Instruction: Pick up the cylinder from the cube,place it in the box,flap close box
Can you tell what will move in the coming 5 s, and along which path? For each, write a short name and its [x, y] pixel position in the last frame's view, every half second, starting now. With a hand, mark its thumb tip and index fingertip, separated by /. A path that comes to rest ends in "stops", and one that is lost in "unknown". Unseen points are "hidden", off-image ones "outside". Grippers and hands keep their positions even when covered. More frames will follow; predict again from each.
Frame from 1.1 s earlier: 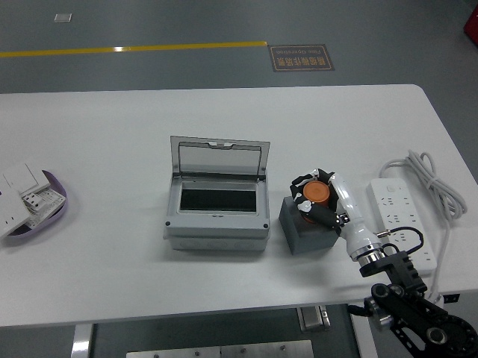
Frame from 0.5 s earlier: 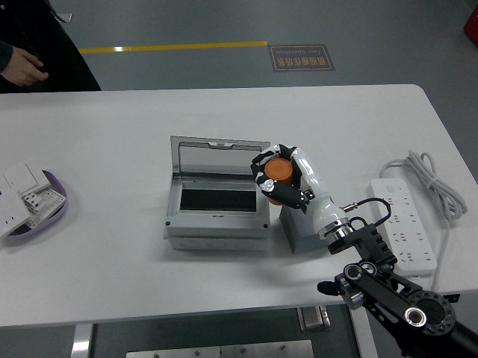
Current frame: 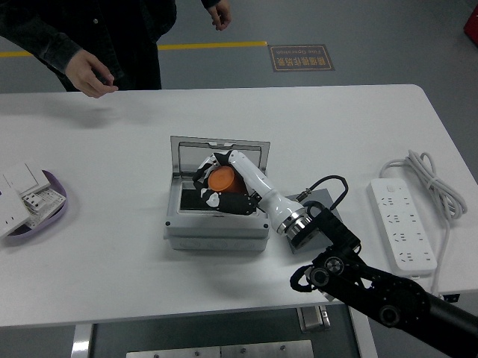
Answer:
orange cylinder: [226, 182] [217, 179] [214, 185] [214, 191] [220, 193] [229, 193] hidden [229, 198] [225, 196] [224, 196] hidden
grey box with transparent flap: [217, 195] [217, 195] [217, 196] [220, 195] [220, 195] [220, 195] [220, 195] [220, 195] [220, 195] [221, 205] [221, 207]
white and black robot hand: [203, 192]/[194, 179] [195, 186]/[190, 182] [194, 195]/[187, 187] [199, 204]/[187, 189] [196, 205]/[184, 185] [188, 199]/[176, 172] [175, 163]/[173, 128] [187, 139]/[187, 110] [211, 154]/[211, 128] [208, 179]/[206, 151] [220, 194]/[212, 165]
human hand on the left: [113, 81]/[117, 89] [184, 133]/[165, 173] [189, 139]/[168, 182] [186, 139]/[167, 183] [184, 139]/[167, 183] [184, 139]/[167, 183] [184, 137]/[167, 180] [184, 139]/[169, 182] [185, 139]/[169, 183] [189, 145]/[168, 183] [170, 131]/[148, 160]
human hand on the right: [218, 28]/[223, 29] [239, 136]/[273, 166] [240, 141]/[269, 173] [237, 138]/[266, 172] [239, 137]/[266, 173] [240, 148]/[258, 181] [240, 204]/[220, 207] [250, 139]/[267, 182] [244, 137]/[267, 177] [245, 140]/[275, 166] [248, 137]/[272, 157]

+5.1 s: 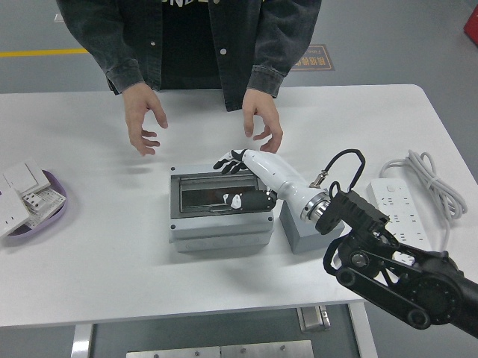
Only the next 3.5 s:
white and black robot hand: [223, 197]/[214, 168] [274, 160]/[276, 139] [329, 143]/[331, 118] [329, 139]/[338, 121] [321, 142]/[331, 122] [320, 142]/[327, 122] [319, 139]/[324, 121] [324, 134]/[330, 116]
human hand on the left: [165, 127]/[143, 154] [40, 49]/[23, 74] outside outside outside outside outside outside
human hand on the right: [249, 136]/[270, 155] [137, 85]/[146, 95] outside outside outside outside outside outside

